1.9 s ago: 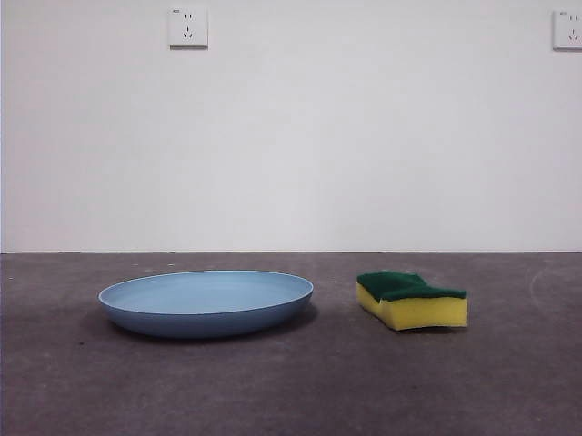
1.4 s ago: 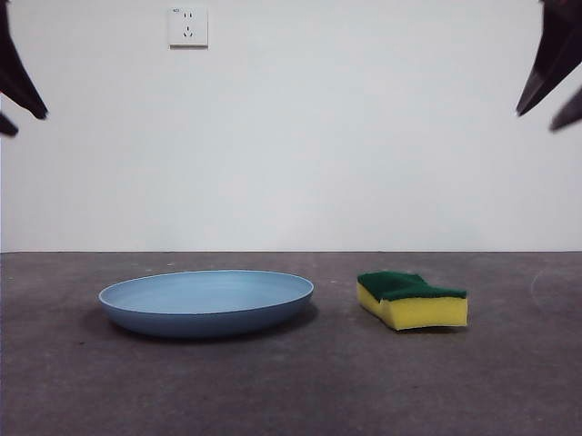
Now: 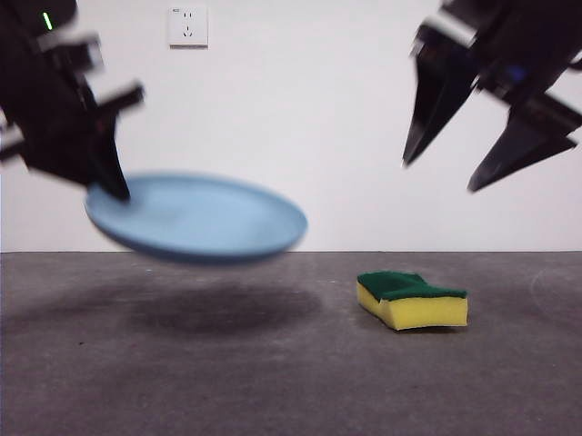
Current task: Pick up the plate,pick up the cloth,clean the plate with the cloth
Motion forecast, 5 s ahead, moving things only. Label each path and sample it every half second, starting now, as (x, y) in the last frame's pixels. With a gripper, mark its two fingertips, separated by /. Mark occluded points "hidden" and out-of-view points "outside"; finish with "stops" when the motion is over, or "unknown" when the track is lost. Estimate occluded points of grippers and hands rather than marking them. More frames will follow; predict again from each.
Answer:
blue plate: (196, 219) (141, 130) (147, 173) (230, 183) (296, 174) (303, 180) (311, 175) (265, 227) (218, 284) (209, 307) (209, 307)
yellow and green sponge: (412, 301) (410, 303) (382, 220) (309, 165) (309, 171) (338, 171) (367, 171) (406, 92) (405, 4) (407, 62) (403, 255)
left gripper: (126, 199)/(117, 201) (66, 103)/(56, 106) (76, 140)/(66, 143) (152, 149)/(143, 153) (209, 142)/(201, 145) (214, 146)/(206, 150) (223, 142)/(215, 146) (189, 194)/(181, 196) (154, 254)/(140, 253) (158, 253)/(109, 249) (156, 81)/(85, 96)
right gripper: (406, 164)/(471, 189) (393, 267)/(431, 270) (379, 212)/(395, 211) (311, 156)/(323, 157) (309, 165)/(321, 166) (336, 167)/(347, 166) (362, 168)/(373, 167) outside outside (401, 54)/(413, 51) (394, 247)/(418, 245)

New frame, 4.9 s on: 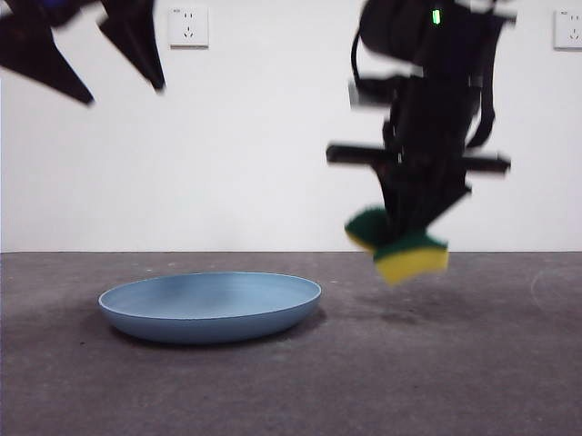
yellow and green sponge: (397, 245) (423, 292) (429, 302) stops
left gripper: (161, 89)/(91, 102) (136, 50)/(64, 73) (107, 51)/(52, 62) outside (5, 44)/(1, 47) (4, 51)/(0, 56) outside outside outside outside outside
right gripper: (397, 239)/(408, 236) (385, 278)/(458, 281) (393, 159)/(446, 166) outside (530, 45)/(534, 54) stops

